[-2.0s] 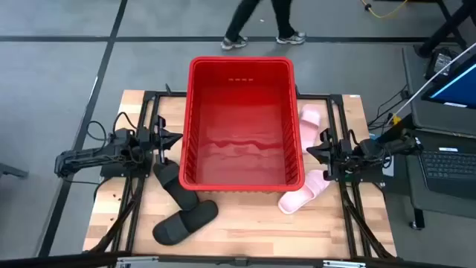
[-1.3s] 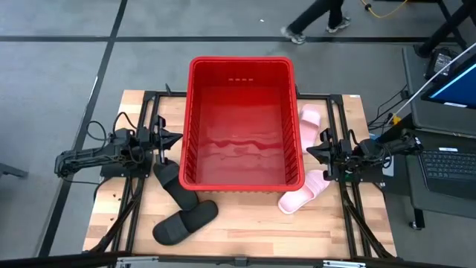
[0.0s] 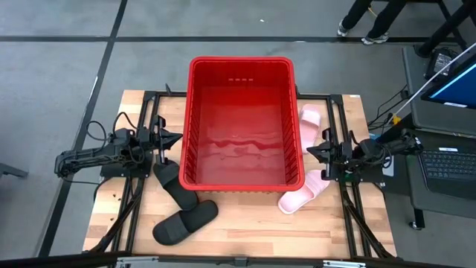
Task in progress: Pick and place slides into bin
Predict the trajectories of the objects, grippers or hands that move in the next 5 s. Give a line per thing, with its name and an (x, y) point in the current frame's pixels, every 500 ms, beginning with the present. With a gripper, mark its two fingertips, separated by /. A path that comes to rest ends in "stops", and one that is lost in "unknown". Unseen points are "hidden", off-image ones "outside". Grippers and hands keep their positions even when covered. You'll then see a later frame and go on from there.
robot's left gripper: (183, 136)/(183, 136) (183, 136)/(183, 136) (183, 136)/(183, 136) (183, 136)/(183, 136) (176, 131)/(176, 131) (174, 127)/(174, 127) (172, 125)/(173, 125) (171, 126)/(171, 126) (163, 125)/(163, 125) (174, 124)/(174, 124) (165, 123)/(165, 123)
robot's right gripper: (308, 149)/(308, 149) (308, 149)/(307, 149) (308, 149)/(308, 148) (307, 150)/(307, 149) (314, 144)/(314, 144) (324, 137)/(324, 136) (323, 138)/(323, 137) (324, 137)/(324, 136) (321, 127)/(321, 127) stops

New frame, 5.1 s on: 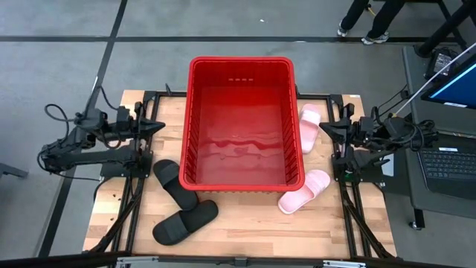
robot's left gripper: (166, 125)/(166, 125) (166, 137)/(166, 137) (171, 134)/(171, 134) (177, 152)/(177, 152) (173, 164)/(173, 164) (171, 182)/(171, 182) (173, 179)/(173, 179) (171, 182)/(171, 182) (162, 186)/(162, 187) (166, 178)/(168, 185) (170, 181)/(172, 189)
robot's right gripper: (319, 125)/(320, 124) (320, 125)/(320, 124) (321, 125)/(321, 124) (320, 126)/(320, 125) (317, 129)/(317, 128) (316, 130)/(316, 129) (314, 133)/(314, 132) (306, 137)/(306, 136) stops

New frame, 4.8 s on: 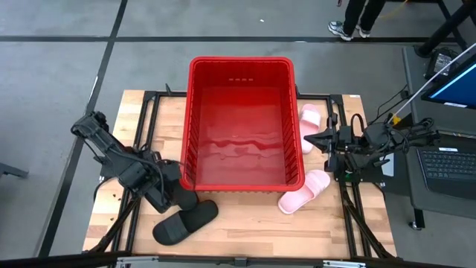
black slide sandal: (176, 185) (176, 185) (176, 185) (176, 185) (176, 185) (176, 185) (176, 185) (173, 188) (168, 198) (163, 212) (159, 225)
robot's left gripper: (169, 177)/(171, 185) (171, 184)/(175, 192) (171, 188)/(175, 196) (164, 179)/(168, 185) (167, 180)/(171, 187) (168, 175)/(172, 181) (167, 176)/(170, 179) (166, 178)/(166, 178) (158, 182)/(159, 182) (158, 195)/(158, 196) (155, 209)/(155, 209)

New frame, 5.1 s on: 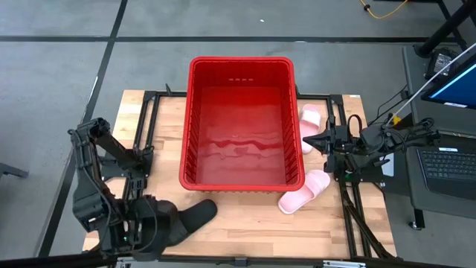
black slide sandal: (158, 228) (177, 238) (202, 228) (232, 181) (242, 128) (245, 98) (244, 92) stops
robot's left gripper: (157, 211)/(157, 211) (180, 222)/(180, 222) (204, 219)/(204, 219) (229, 165)/(229, 166) (234, 112)/(234, 112) (234, 85)/(234, 86) (233, 80)/(233, 80) stops
robot's right gripper: (303, 140)/(303, 139) (302, 140)/(302, 139) (302, 140)/(302, 139) (302, 140)/(302, 139) (307, 130)/(307, 130) (292, 124)/(292, 123) (274, 115)/(274, 114) (266, 119)/(267, 117) stops

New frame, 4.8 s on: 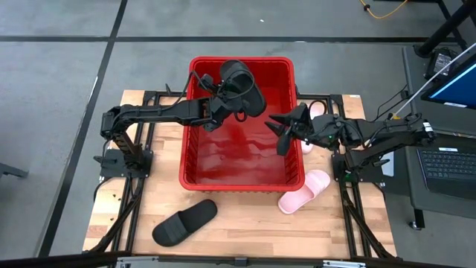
black slide sandal: (243, 89) (244, 89) (246, 94) (248, 99) (249, 102) (249, 102) (247, 100) (248, 101) (251, 103) (255, 105) (257, 106)
robot's left gripper: (230, 78)/(230, 78) (231, 78)/(231, 78) (234, 83)/(234, 83) (236, 89)/(236, 89) (237, 91)/(237, 91) (236, 87)/(237, 88) (237, 88)/(237, 88) (236, 88)/(236, 89) (237, 90)/(237, 90) (238, 93)/(239, 93) (238, 101)/(240, 104)
robot's right gripper: (265, 122)/(269, 116) (263, 122)/(267, 113) (257, 107)/(260, 97) (249, 98)/(251, 87) (253, 89)/(256, 81) (251, 92)/(253, 84) (249, 96)/(251, 89) (250, 91)/(253, 84) (249, 93)/(251, 86) (251, 88)/(251, 87) (254, 88)/(254, 87)

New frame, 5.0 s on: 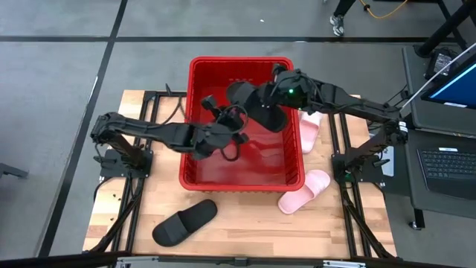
black slide sandal: (257, 106) (262, 97) (256, 94) (245, 97) (242, 98) (243, 98) (244, 98) (243, 98) (241, 99) (242, 101) (239, 99)
robot's left gripper: (238, 101)/(240, 104) (226, 98)/(226, 98) (218, 95)/(218, 95) (217, 96)/(217, 96) (217, 96)/(217, 96) (218, 96)/(218, 96) (218, 96)/(218, 96) (218, 97)/(218, 97) (221, 100)/(221, 100) stops
robot's right gripper: (254, 88)/(254, 87) (260, 82)/(260, 81) (251, 78)/(251, 77) (238, 82)/(239, 82) (237, 79)/(238, 79) (238, 85)/(238, 84) (239, 84)/(239, 84) (238, 89)/(238, 88) (233, 88)/(233, 88) (236, 90)/(236, 89) (237, 89)/(237, 85)

